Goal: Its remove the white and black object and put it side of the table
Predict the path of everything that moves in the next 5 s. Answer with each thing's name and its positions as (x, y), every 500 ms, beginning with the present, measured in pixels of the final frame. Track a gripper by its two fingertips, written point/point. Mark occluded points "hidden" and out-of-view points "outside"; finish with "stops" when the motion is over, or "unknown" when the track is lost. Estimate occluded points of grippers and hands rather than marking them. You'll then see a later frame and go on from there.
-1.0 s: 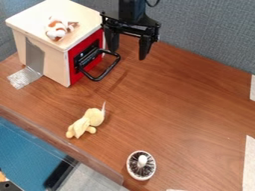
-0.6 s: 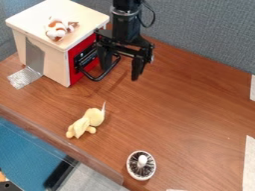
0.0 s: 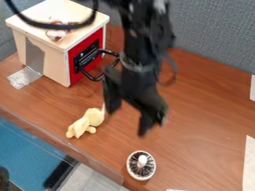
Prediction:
white and black round brush: (141, 165) (141, 165) (141, 166) (145, 162) (147, 159) (146, 159) (145, 159) (144, 157) (158, 125) (180, 91) (182, 89)
black robot gripper: (110, 113)/(141, 136) (122, 150)/(148, 177) (125, 162)/(143, 184) (131, 165)/(138, 173) (135, 150)/(140, 154) (133, 146)/(149, 161) (130, 147)/(148, 166) (133, 156)/(145, 165) (150, 126)/(160, 131) (173, 91)/(183, 95) (175, 88)/(185, 92)

